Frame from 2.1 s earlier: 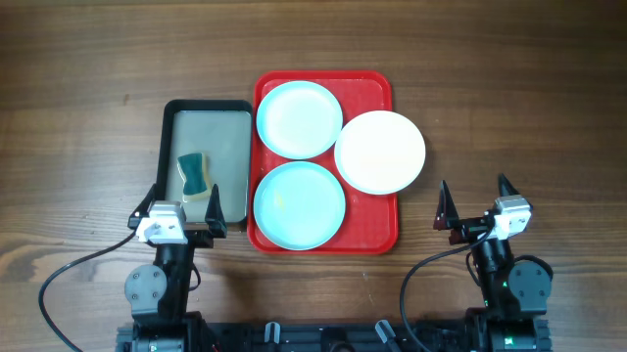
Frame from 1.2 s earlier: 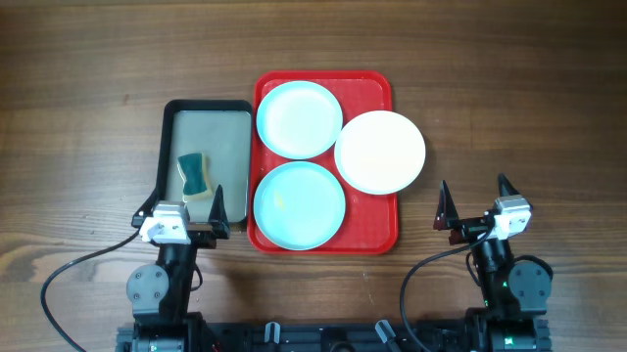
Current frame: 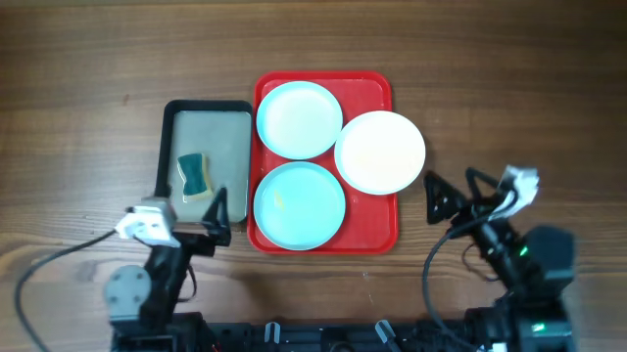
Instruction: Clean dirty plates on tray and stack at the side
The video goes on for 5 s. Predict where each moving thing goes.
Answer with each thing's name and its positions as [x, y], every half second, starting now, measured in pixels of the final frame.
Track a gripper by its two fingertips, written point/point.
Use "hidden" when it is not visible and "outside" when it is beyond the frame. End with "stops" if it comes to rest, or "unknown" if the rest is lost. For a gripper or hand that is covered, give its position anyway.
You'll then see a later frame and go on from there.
green and yellow sponge: [195, 176] [195, 176] [195, 176] [195, 176] [195, 176] [200, 174] [205, 171] [211, 166] [205, 154] [201, 148] [205, 159]
robot's left gripper: [170, 184]/[221, 188] [169, 148]/[209, 138] [178, 174]/[202, 163] [173, 174]/[198, 163] [172, 175]/[198, 164] [173, 188]/[203, 173] [196, 179]/[201, 178] [207, 163]/[219, 162] [214, 166]/[214, 166] [198, 149]/[198, 149] [209, 157]/[209, 157]
robot's right gripper: [429, 170]/[468, 167] [375, 162]/[416, 165] [341, 192]/[352, 190] [335, 196]/[345, 197] [341, 196]/[346, 197] [345, 197]/[346, 197] [344, 195]/[345, 195] stops

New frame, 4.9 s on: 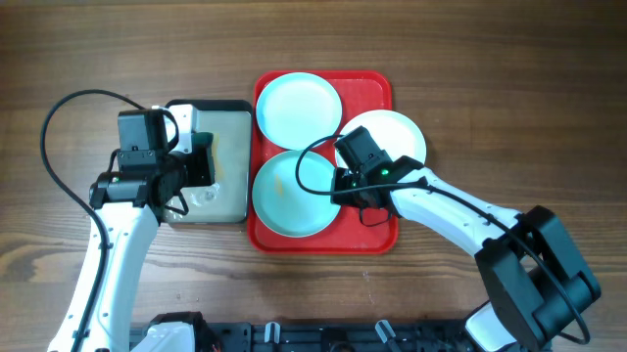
green and yellow sponge: [206, 157] [203, 163] [189, 169] [188, 166] [188, 165] [195, 149] [268, 172] [278, 184] [290, 183] [305, 191] [297, 179]
robot's left gripper: [207, 157]/[207, 157] [203, 164]/[204, 164] [188, 171]/[188, 171] [184, 164]/[184, 164] [181, 164]/[181, 164] [196, 149]/[196, 149] [269, 173]/[269, 173] [280, 186]/[280, 186] [293, 187]/[293, 187] [314, 199]/[314, 199] [294, 174]/[294, 174]

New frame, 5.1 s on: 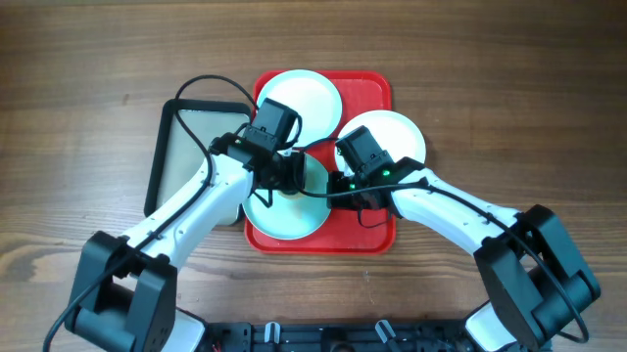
green and yellow sponge: [294, 176] [268, 162] [232, 174] [235, 173] [224, 160] [197, 148] [196, 145] [207, 149] [210, 154] [208, 159] [207, 163]
teal plate: [287, 196] [294, 206] [298, 205] [298, 205] [298, 205] [298, 205] [296, 197] [270, 152] [238, 115] [211, 99] [209, 85]
robot's left gripper: [296, 176]/[296, 176] [255, 155]/[255, 155] [222, 177]/[222, 177] [238, 183]/[238, 183] [218, 152]/[218, 152] [187, 147]/[187, 147] [201, 145]/[201, 145] [203, 151]/[204, 151] [212, 162]/[212, 162] [210, 164]/[210, 164] [205, 162]/[205, 162]
robot's right gripper: [331, 198]/[331, 198] [340, 206]/[340, 207] [342, 206]/[342, 206] [342, 206]/[343, 206] [341, 206]/[345, 206] [340, 206]/[344, 206] [338, 192]/[338, 192] [317, 139]/[318, 139] [269, 102]/[269, 102] [226, 62]/[227, 62] [225, 63]/[225, 62]

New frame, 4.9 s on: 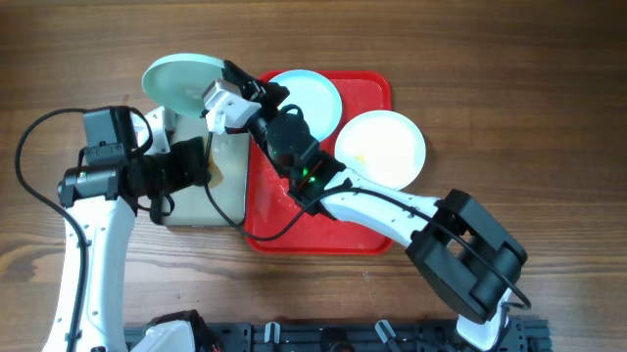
green and yellow sponge: [207, 163] [207, 163] [207, 162] [207, 161] [207, 161] [207, 161] [207, 161] [207, 162] [207, 162] [210, 163] [225, 167]
teal plate: [189, 86] [290, 80] [391, 73] [492, 66] [445, 107] [433, 114] stops
white plate: [380, 152] [380, 152] [380, 152] [380, 152] [378, 152] [375, 153] [374, 153] [370, 162] [344, 185] [310, 201] [309, 200]
robot's left gripper: [205, 162]/[205, 162] [204, 163]/[204, 162] [204, 162]/[204, 161] [204, 161]/[204, 161] [204, 161]/[204, 161] [204, 161]/[204, 161] [204, 162]/[204, 162] [204, 162]/[204, 162] [204, 162]/[204, 162] [204, 163]/[204, 163] [224, 166]/[224, 166]
robot's right gripper: [225, 62]/[225, 62] [231, 88]/[231, 87] [293, 66]/[293, 66] [542, 87]/[543, 88] [485, 131]/[485, 132] [456, 131]/[476, 136] [421, 139]/[436, 141] [411, 151]/[420, 150] [392, 187]/[393, 187] [339, 187]/[351, 187] [345, 182]/[356, 180]

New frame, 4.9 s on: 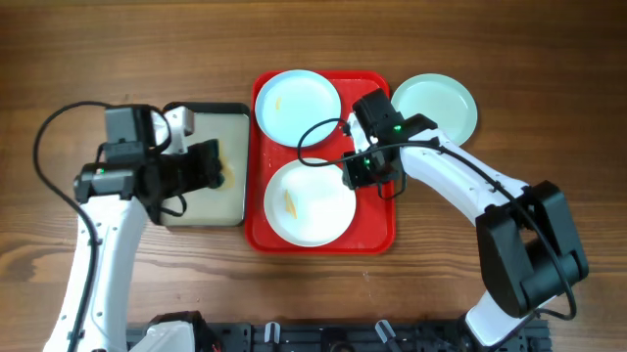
green and yellow sponge: [219, 166] [247, 172] [269, 177] [274, 179] [279, 182] [278, 185] [280, 190] [283, 191] [291, 190] [304, 188] [283, 178]
white plate: [310, 201] [307, 195] [306, 190] stops
robot's left gripper: [217, 165]/[217, 165] [248, 172]/[248, 172] [269, 177]/[269, 177] [274, 175]/[274, 175] [284, 183]/[284, 183] [282, 187]/[283, 187] [283, 190]/[283, 190] [287, 194]/[288, 194] [296, 192]/[296, 192] [315, 179]/[315, 179] [284, 177]/[284, 177]
robot's right gripper: [344, 181]/[357, 179] [351, 184]/[351, 184] [338, 175]/[354, 176] [346, 191]/[355, 192] [349, 192]/[350, 192] stops

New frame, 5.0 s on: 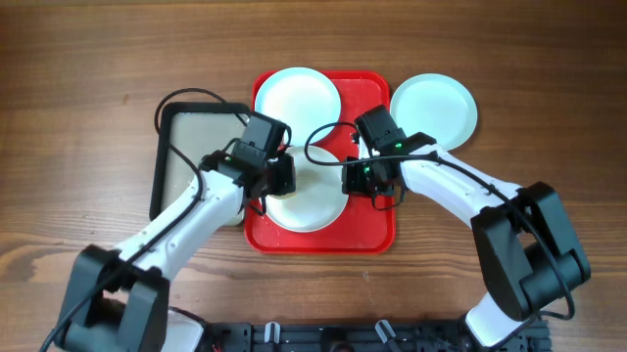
green and yellow sponge: [283, 178] [284, 189] [306, 190] [317, 191] [295, 167] [205, 178] [203, 181] stops
robot's left gripper: [284, 177]/[284, 177] [285, 189]/[285, 189] [311, 191]/[312, 191] [323, 194]/[323, 194] [294, 167]/[294, 167] [202, 176]/[203, 176] [175, 173]/[219, 161] [173, 167]/[218, 155] [173, 162]/[217, 149] [51, 166]/[80, 125] [36, 187]/[61, 142]

